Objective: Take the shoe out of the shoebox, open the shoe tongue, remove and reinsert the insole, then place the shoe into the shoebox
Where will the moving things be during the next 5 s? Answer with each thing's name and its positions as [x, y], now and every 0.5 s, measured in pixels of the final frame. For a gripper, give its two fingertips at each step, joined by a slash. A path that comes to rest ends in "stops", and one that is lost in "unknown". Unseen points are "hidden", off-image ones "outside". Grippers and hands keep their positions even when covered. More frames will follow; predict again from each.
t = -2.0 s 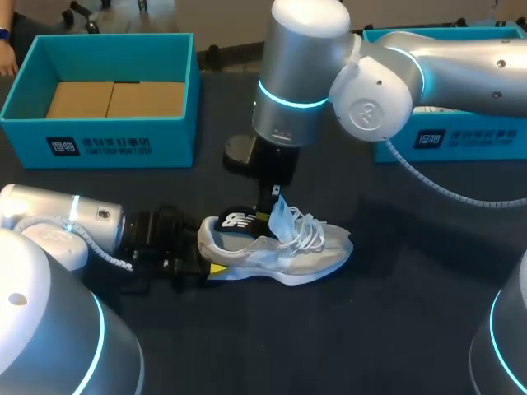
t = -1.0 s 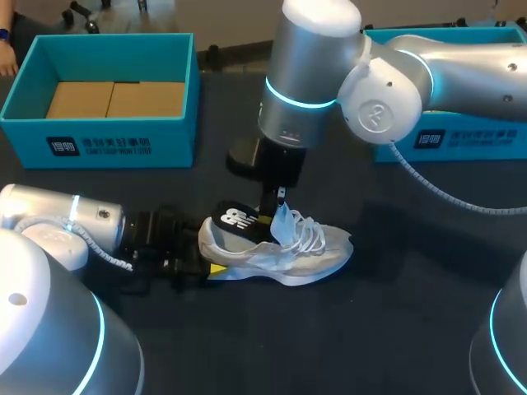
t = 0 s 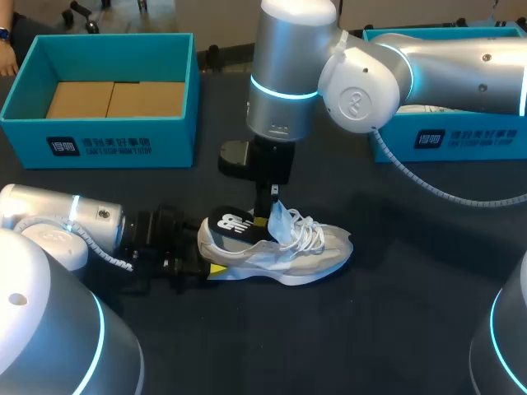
black insole with blue underside: [272, 239] [266, 236] [264, 236] [263, 236] [263, 236] [263, 236] [263, 237] [263, 239] [261, 238] [257, 234] [249, 219]
robot's right gripper: [259, 225]/[260, 225] [254, 219]/[254, 219] [248, 221]/[249, 213] [252, 214]/[251, 195] [247, 212]/[244, 198] [238, 216]/[234, 206] [234, 222]/[230, 215] [235, 231]/[232, 224] [237, 236]/[235, 231] [231, 225]/[231, 224] [224, 200]/[224, 199]

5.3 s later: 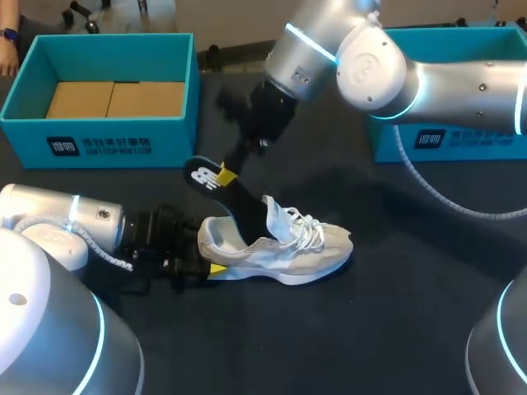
black insole with blue underside: [244, 211] [248, 181] [251, 152] [255, 123] [256, 110] [261, 93] [273, 70] [273, 71] [274, 72] [298, 72] [307, 93]
robot's right gripper: [220, 182]/[220, 181] [218, 153]/[218, 153] [222, 120]/[222, 119] [230, 96]/[230, 95] [229, 94]/[229, 93] [247, 61]/[248, 60] [266, 26]/[266, 25] [270, 21]/[271, 20] [274, 26]/[274, 26] [295, 20]/[295, 20] [296, 25]/[296, 25]

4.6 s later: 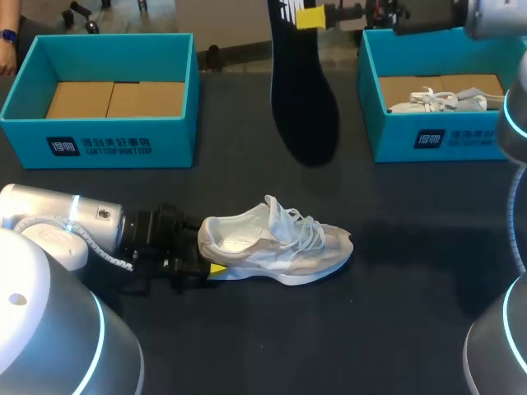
black insole with blue underside: [302, 72] [309, 98] [315, 123] [321, 148] [321, 157] stops
robot's left gripper: [227, 236]/[226, 268] [227, 236]/[226, 268] [227, 236]/[226, 268] [227, 236]/[226, 268] [227, 236]/[226, 268] [216, 232]/[216, 268] [200, 222]/[198, 258] [193, 215]/[188, 251] [191, 211]/[189, 245] [200, 202]/[194, 236] [211, 204]/[203, 240]
robot's right gripper: [296, 21]/[297, 21] [296, 28]/[296, 28] [310, 54]/[310, 54] [317, 90]/[318, 90] [318, 101]/[319, 101] stops

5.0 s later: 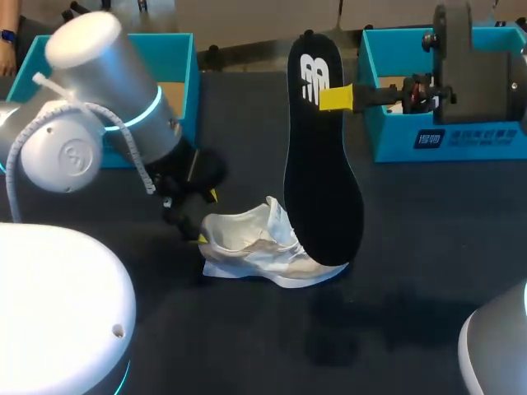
white and beige sneaker: [273, 250] [273, 250] [273, 250] [273, 250] [273, 250] [273, 250] [273, 250] [263, 248] [253, 245] [259, 245] [271, 246]
robot's left gripper: [211, 204]/[203, 240] [219, 203]/[211, 241] [221, 204]/[213, 243] [231, 196]/[226, 233] [252, 197]/[249, 230] [257, 208]/[255, 233] [257, 224]/[256, 226] [253, 219]/[251, 220] [255, 212]/[252, 213] [254, 218]/[252, 218] [276, 214]/[274, 214]

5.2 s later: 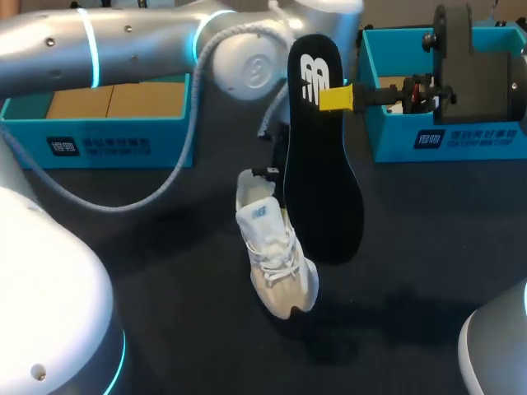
white and beige sneaker: [276, 247] [271, 252] [267, 257] [263, 262] stops
black insole with blue underside: [322, 157] [322, 157] [322, 157] [322, 157] [324, 155] [326, 153] [371, 148] [391, 141] [396, 132] [379, 118] [360, 118]
robot's left gripper: [284, 219]/[281, 219] [279, 223]/[276, 223] [275, 235]/[273, 234] [289, 236]/[272, 231] [320, 201]/[275, 198] [321, 161]/[273, 169] [301, 137]/[254, 152] [297, 138]/[253, 158] [292, 117]/[254, 145] [281, 85]/[255, 123] [285, 79]/[269, 119]
robot's right gripper: [320, 102]/[320, 102] [320, 102]/[320, 102] [320, 102]/[320, 102] [320, 102]/[320, 102] [320, 102]/[320, 102] [327, 95]/[327, 95] [377, 84]/[377, 85] [406, 87]/[406, 88] [400, 77]/[400, 78] [383, 65]/[382, 66] [354, 70]/[354, 72]

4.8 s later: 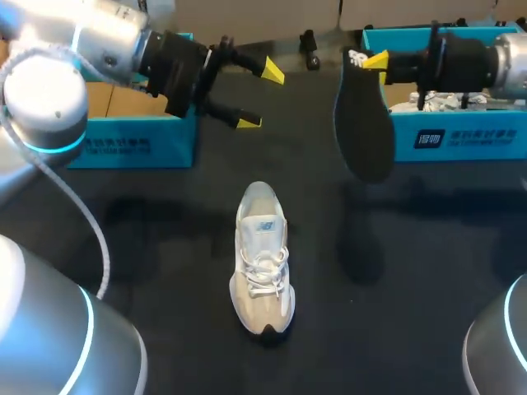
black insole with blue underside: [363, 118] [354, 119] [337, 115] [327, 113] [325, 110] [321, 105] [311, 100] [301, 95] [297, 97] [292, 98] [286, 99]
robot's left gripper: [282, 82]/[262, 121] [291, 83]/[282, 123] [303, 83]/[300, 125] [315, 87]/[313, 119] [319, 105]/[319, 108] [313, 101]/[313, 104] [302, 95]/[302, 98] [296, 92]/[296, 95] [295, 93]/[295, 96] [285, 92]/[285, 96] [280, 95]/[280, 98]
robot's right gripper: [361, 68]/[361, 69] [345, 76]/[345, 77] [324, 69]/[324, 70] [311, 69]/[311, 70] [311, 68]/[311, 69] [325, 69]/[327, 100] [350, 80]/[351, 122] [382, 84]/[381, 122] [391, 83]/[389, 118] stops

